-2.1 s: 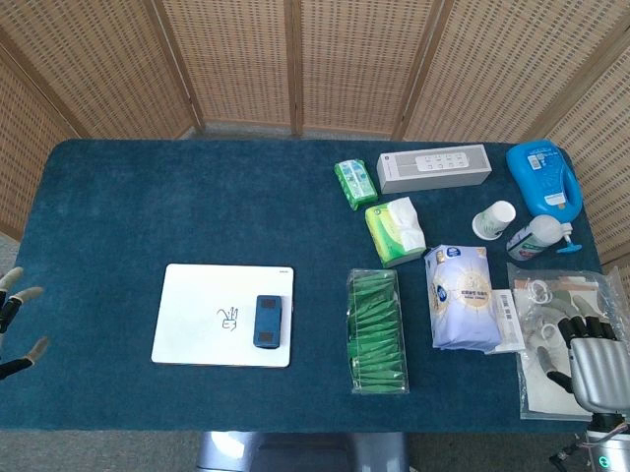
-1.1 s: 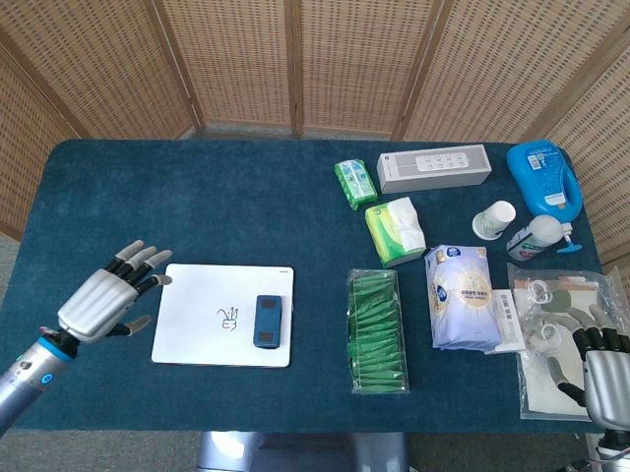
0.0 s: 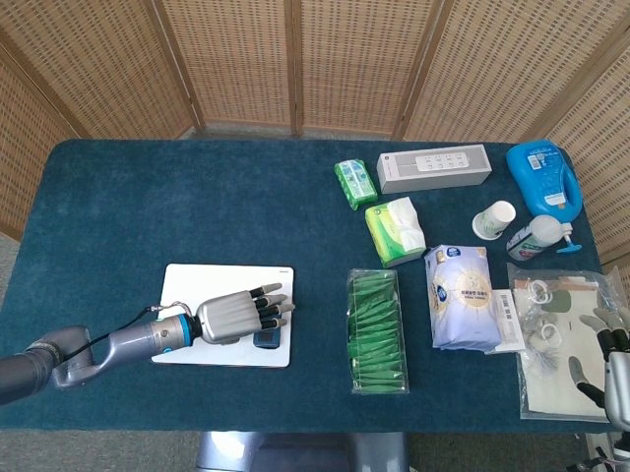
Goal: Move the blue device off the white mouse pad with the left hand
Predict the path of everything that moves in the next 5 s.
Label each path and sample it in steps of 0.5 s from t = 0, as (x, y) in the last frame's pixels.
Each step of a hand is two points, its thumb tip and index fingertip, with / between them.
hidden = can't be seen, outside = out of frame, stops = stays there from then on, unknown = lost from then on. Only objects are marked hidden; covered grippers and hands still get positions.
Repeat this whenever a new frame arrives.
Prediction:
blue rectangular device: (268, 322) (268, 322) (268, 322) (268, 322) (268, 322) (272, 320) (234, 305) (213, 313) (217, 318) (226, 320) (227, 316)
left robot hand: (246, 334)/(286, 322) (251, 328)/(291, 320) (253, 324)/(291, 318) (255, 324)/(290, 318) (256, 324)/(289, 319) (259, 321)/(292, 316) (222, 308)/(254, 298) (200, 316)/(233, 304) (204, 321)/(238, 312) (213, 323)/(247, 314) (214, 320)/(248, 310)
right robot hand: (572, 357)/(580, 317) (581, 359)/(591, 319) (586, 361)/(597, 321) (588, 362)/(599, 322) (592, 364)/(603, 324) (595, 366)/(608, 325) (570, 355)/(579, 314) (563, 353)/(571, 314) (570, 356)/(578, 315) (577, 359)/(587, 320) (579, 361)/(590, 321)

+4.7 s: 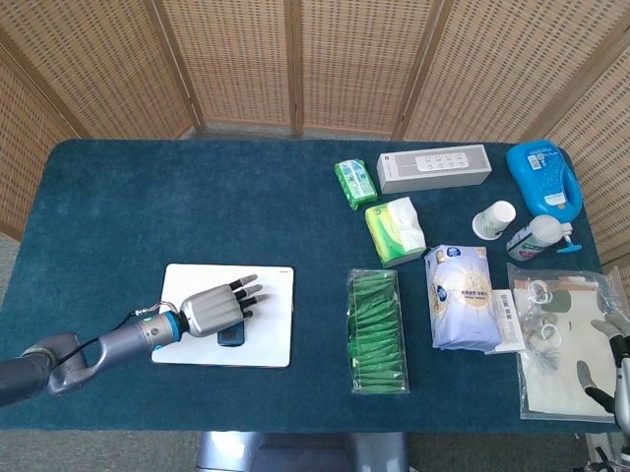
blue rectangular device: (230, 320) (224, 314) (217, 307) (215, 308) (222, 316) (222, 318) (222, 317) (220, 314) (222, 316) (225, 306) (228, 299)
left robot hand: (218, 324)/(252, 315) (212, 318)/(245, 308) (204, 313)/(237, 300) (203, 314)/(236, 301) (209, 321)/(243, 310) (210, 322)/(244, 311) (210, 322)/(243, 311) (208, 319)/(241, 307) (210, 321)/(244, 310) (212, 312)/(246, 301) (216, 305)/(249, 293)

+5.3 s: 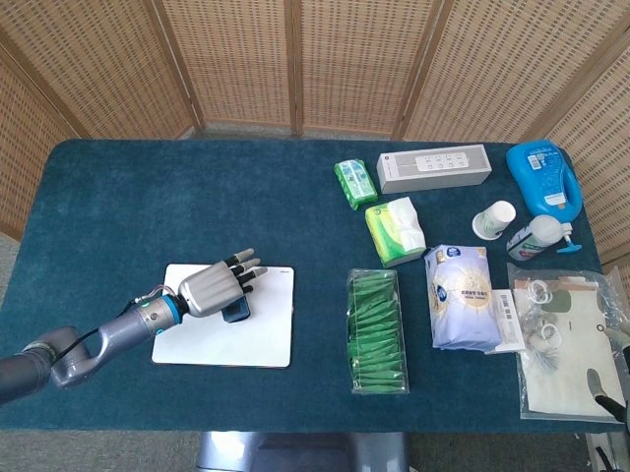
blue rectangular device: (231, 297) (233, 320) (231, 312) (233, 313) (231, 316) (223, 312) (229, 322) (217, 313) (227, 321) (236, 326) (233, 319)
left robot hand: (219, 303)/(252, 289) (220, 324)/(254, 315) (218, 318)/(252, 306) (220, 319)/(254, 307) (219, 322)/(253, 310) (210, 318)/(244, 307) (217, 327)/(250, 316) (204, 318)/(238, 306) (214, 327)/(248, 315) (223, 331)/(257, 320) (220, 324)/(254, 313)

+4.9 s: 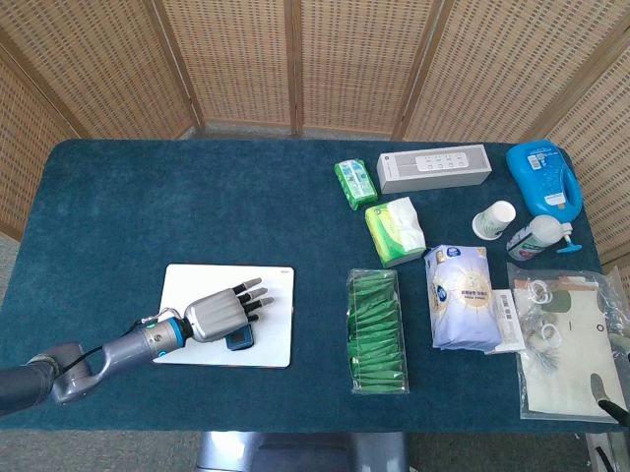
blue rectangular device: (236, 324) (220, 301) (227, 306) (232, 314) (223, 303) (235, 323) (235, 316) (224, 303) (235, 305) (249, 327) (243, 304)
left robot hand: (223, 328)/(257, 318) (208, 308)/(240, 292) (215, 312)/(248, 299) (219, 319)/(253, 308) (210, 310)/(244, 295) (222, 329)/(256, 317) (222, 321)/(256, 309) (212, 309)/(244, 295) (222, 311)/(257, 298) (236, 332)/(271, 323) (230, 311)/(264, 297)

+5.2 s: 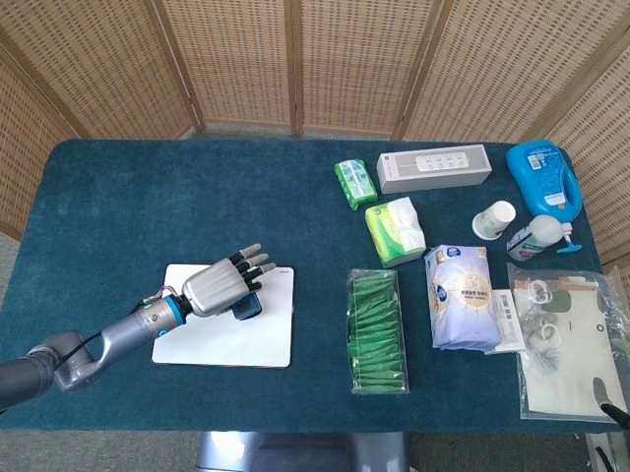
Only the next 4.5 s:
blue rectangular device: (240, 295) (212, 286) (167, 274) (198, 279) (267, 298) (299, 304) (309, 306) stops
left robot hand: (227, 302)/(261, 286) (194, 303)/(230, 274) (149, 298)/(184, 259) (179, 299)/(217, 265) (251, 310)/(286, 288) (285, 313)/(321, 298) (288, 314)/(336, 282) (239, 290)/(276, 244) (138, 298)/(155, 238) (74, 331)/(73, 265)
right robot hand: (597, 378)/(611, 339) (585, 373)/(597, 334) (577, 367)/(589, 328) (581, 369)/(594, 330) (588, 374)/(601, 334) (591, 375)/(604, 336) (596, 375)/(610, 337) (584, 358)/(597, 320) (556, 339)/(562, 300) (547, 335)/(547, 297)

